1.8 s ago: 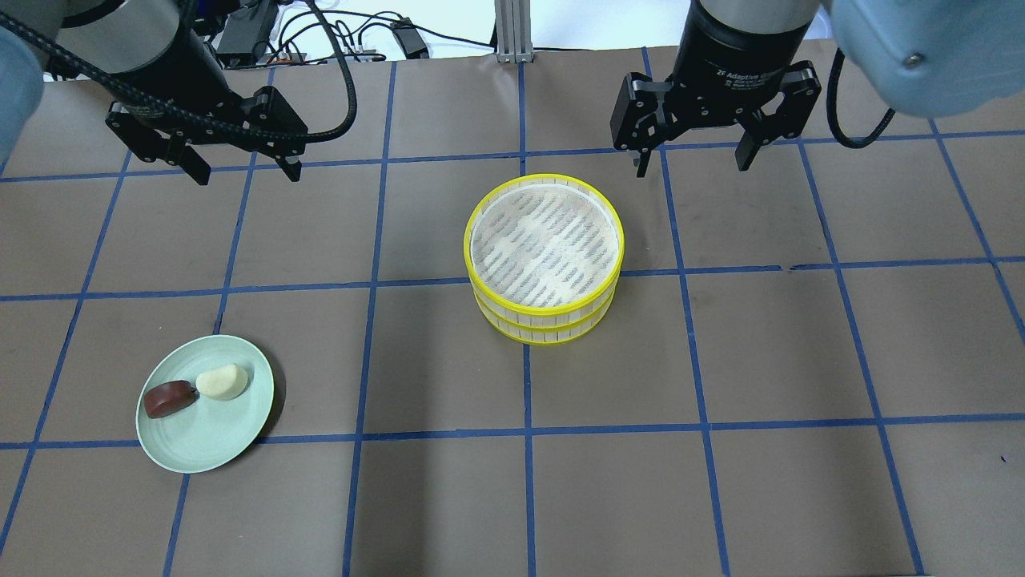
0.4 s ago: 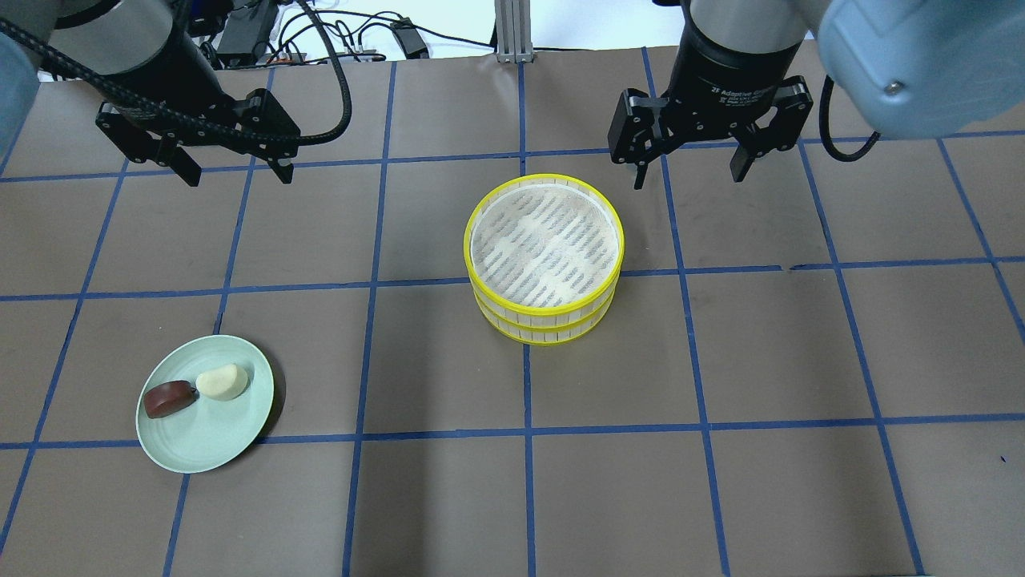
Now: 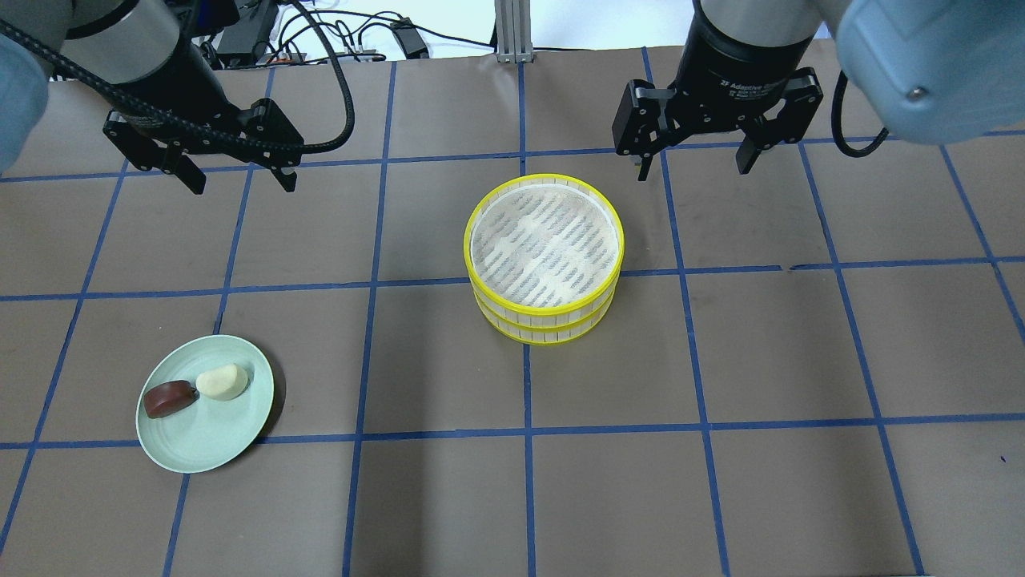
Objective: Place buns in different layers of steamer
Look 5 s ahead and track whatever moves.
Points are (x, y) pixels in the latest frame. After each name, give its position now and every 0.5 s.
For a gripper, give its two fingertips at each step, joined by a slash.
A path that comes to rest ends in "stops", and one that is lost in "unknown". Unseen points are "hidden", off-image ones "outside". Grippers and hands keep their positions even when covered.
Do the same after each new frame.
yellow-rimmed steamer tier with cloth liner: (543, 250) (543, 250) (543, 250) (543, 250) (543, 250) (543, 247) (575, 233) (659, 229) (713, 227) (720, 229) (720, 231)
white bun: (221, 381) (221, 381) (221, 381) (221, 381) (221, 381) (221, 381) (221, 381) (221, 381) (223, 381) (223, 372) (247, 338)
robot's left gripper: (207, 188)/(290, 186) (182, 215)/(260, 212) (161, 261)/(233, 256) (157, 293)/(221, 297) (158, 326)/(210, 340) (181, 348)/(227, 361) (197, 363)/(239, 374) (203, 369)/(242, 380) (206, 371)/(240, 382) (219, 371)/(225, 373) (219, 333)/(223, 334)
robot's right gripper: (644, 171)/(736, 166) (653, 174)/(749, 169) (626, 200)/(711, 196) (587, 218)/(651, 214) (590, 240)/(637, 238) (616, 239)/(621, 239) (655, 224)/(661, 224) (750, 214)/(756, 214) (795, 212)/(801, 211) stops

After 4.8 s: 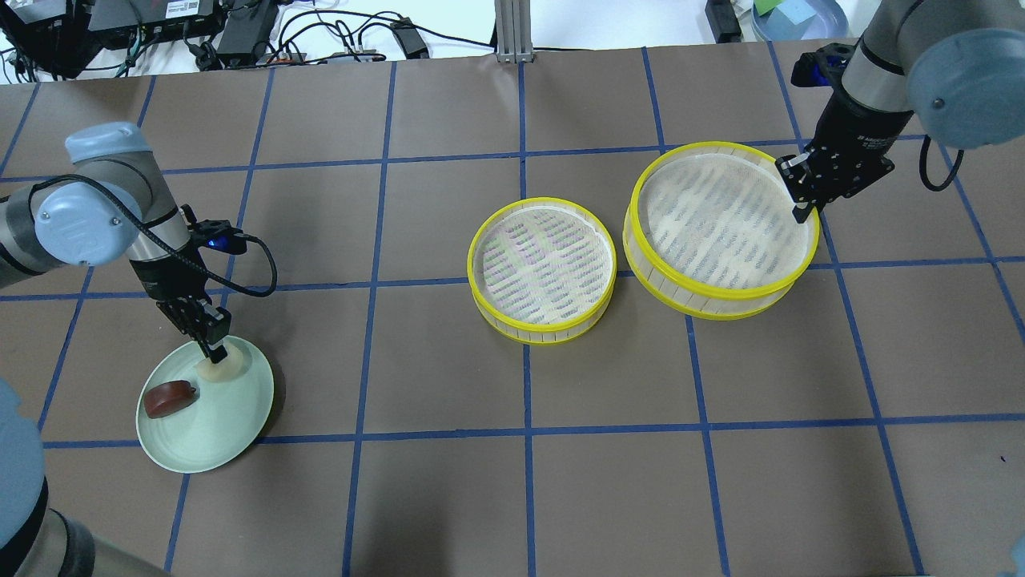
yellow-rimmed steamer tier with cloth liner: (721, 231) (720, 232) (719, 232) (719, 232) (719, 235) (705, 233) (687, 230) (669, 228) (608, 232) (549, 236) (544, 238)
white bun: (221, 364) (276, 309) (331, 255) (417, 213) (497, 209) (529, 219) (551, 233) (572, 247) hidden hidden hidden
robot's left gripper: (217, 355)/(220, 356) (240, 304)/(243, 305) (321, 249)/(324, 249) (412, 210)/(415, 209) (496, 202)/(499, 200) (527, 222)/(530, 220) (502, 225)/(542, 205) (428, 209)/(483, 189) (318, 205)/(380, 193) (195, 229)/(261, 230) (130, 286)/(184, 297)
robot's right gripper: (799, 216)/(805, 216) (798, 218)/(804, 218) (798, 219)/(804, 218) (798, 219)/(804, 218) (798, 221)/(804, 221) (797, 223)/(803, 222) (795, 224)/(801, 223) (747, 220)/(753, 220) (657, 224)/(662, 224) (625, 234)/(630, 235) (618, 236)/(623, 236)

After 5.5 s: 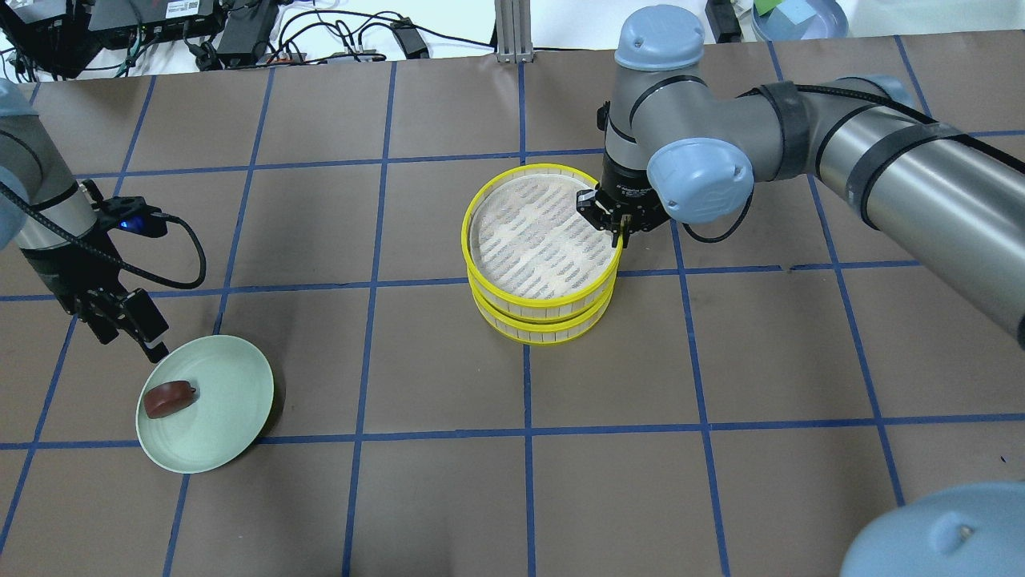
brown bun: (170, 397) (170, 397) (170, 397) (170, 397) (170, 397) (170, 398) (173, 400) (183, 393) (180, 348) (234, 285) (327, 235)
robot's left gripper: (113, 340)/(160, 357) (115, 363)/(159, 381) (137, 372)/(178, 390) (146, 381)/(186, 397) (154, 391)/(193, 407) (155, 390)/(194, 406) (163, 392)/(192, 404) (182, 390)/(190, 393) (180, 348)/(188, 350) (224, 280)/(230, 280) (319, 223)/(326, 222)
robot's right gripper: (617, 239)/(623, 240) (616, 243)/(622, 243) (617, 246)/(622, 246) (609, 241)/(633, 242) (610, 203)/(679, 206) (659, 185)/(751, 190) (697, 158)/(796, 165) (704, 163)/(801, 166) (712, 118)/(806, 117) (741, 114)/(836, 115) (740, 135)/(831, 129)

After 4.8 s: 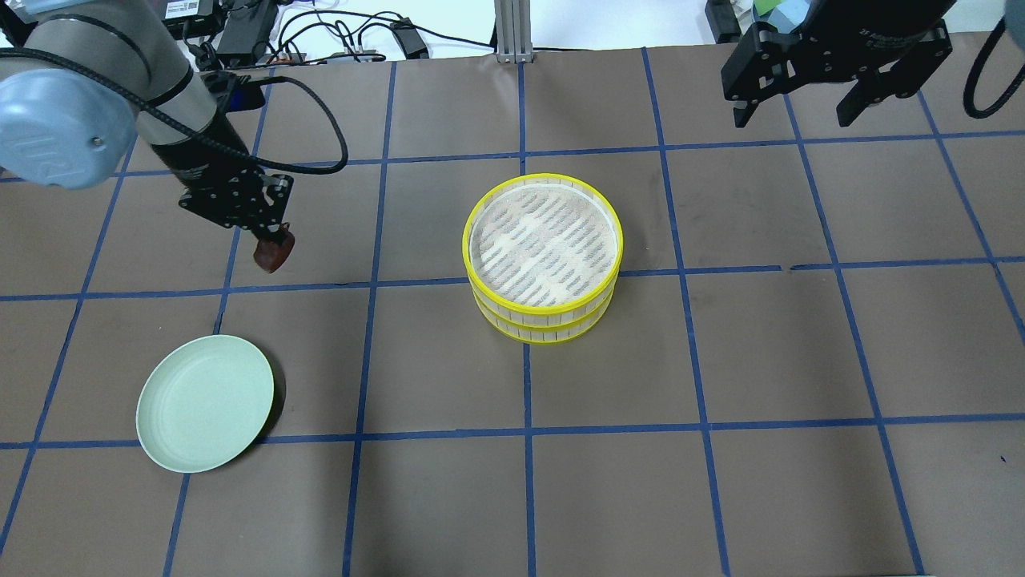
brown bun: (274, 250) (384, 219) (474, 201) (522, 215) (546, 219) (555, 218) (564, 217) stops
robot's left gripper: (270, 246)/(276, 246) (377, 206)/(383, 204) (480, 191)/(486, 187) (528, 205)/(534, 202) (524, 220)/(559, 200) (501, 214)/(558, 182) (472, 204)/(531, 176) (357, 182)/(425, 168) (262, 185)/(340, 177) (219, 185)/(301, 177) (207, 184)/(291, 176)
robot's right gripper: (741, 118)/(835, 118) (740, 156)/(828, 143) (731, 159)/(820, 142) (705, 149)/(791, 134) (708, 150)/(796, 142) (713, 162)/(805, 161) stops

